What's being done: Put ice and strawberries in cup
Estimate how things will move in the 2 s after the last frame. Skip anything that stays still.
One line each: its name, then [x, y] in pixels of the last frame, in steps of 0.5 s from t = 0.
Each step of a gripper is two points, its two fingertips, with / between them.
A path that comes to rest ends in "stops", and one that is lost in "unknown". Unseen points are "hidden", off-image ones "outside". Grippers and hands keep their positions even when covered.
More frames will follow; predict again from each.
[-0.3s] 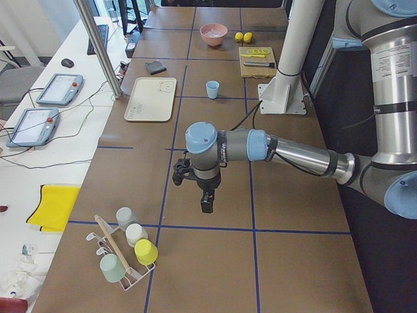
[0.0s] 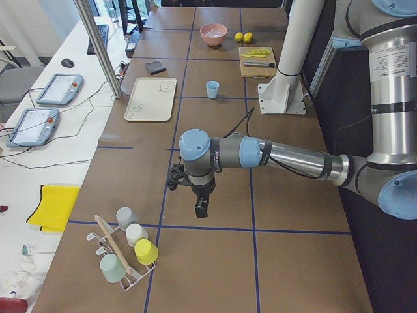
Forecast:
robot's left gripper: [205, 216]/[210, 193] [203, 226]/[207, 203] stops

